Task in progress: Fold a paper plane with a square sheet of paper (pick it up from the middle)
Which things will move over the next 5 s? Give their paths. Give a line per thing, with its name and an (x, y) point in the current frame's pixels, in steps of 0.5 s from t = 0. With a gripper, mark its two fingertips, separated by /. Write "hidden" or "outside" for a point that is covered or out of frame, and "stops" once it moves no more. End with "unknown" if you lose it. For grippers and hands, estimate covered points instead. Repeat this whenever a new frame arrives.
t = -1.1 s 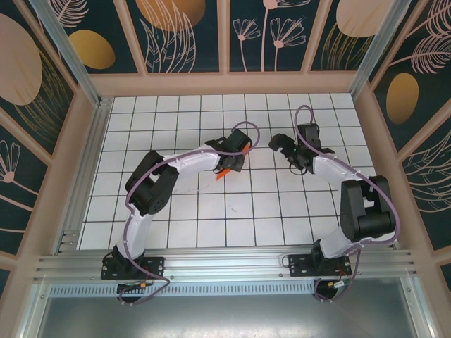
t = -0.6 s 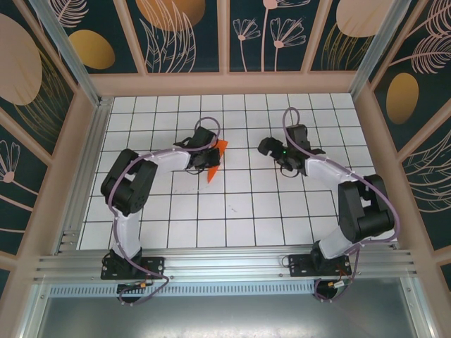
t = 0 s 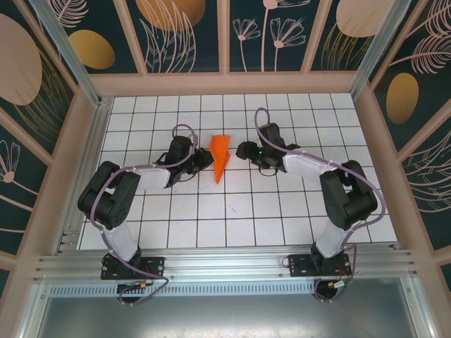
orange paper plane: (220, 156) (213, 160) (211, 160) (212, 159) (217, 153) (234, 143) (240, 138) stops
robot's left gripper: (212, 158)/(213, 157) (206, 165)/(206, 165) (204, 166)/(204, 166) (204, 166)/(204, 166) (202, 168)/(203, 166) (182, 159)/(193, 149) (165, 156)/(179, 146) (124, 146)/(145, 133) (105, 170)/(129, 158) (119, 157)/(143, 152) (118, 154)/(143, 150)
robot's right gripper: (240, 153)/(253, 159) (219, 157)/(228, 159) (211, 162)/(220, 163) (211, 167)/(220, 167) (214, 166)/(215, 166) (238, 146)/(239, 146) (239, 140)/(246, 141) (281, 111)/(306, 119) (317, 152)/(341, 161) (309, 151)/(333, 158) (307, 150)/(331, 155)

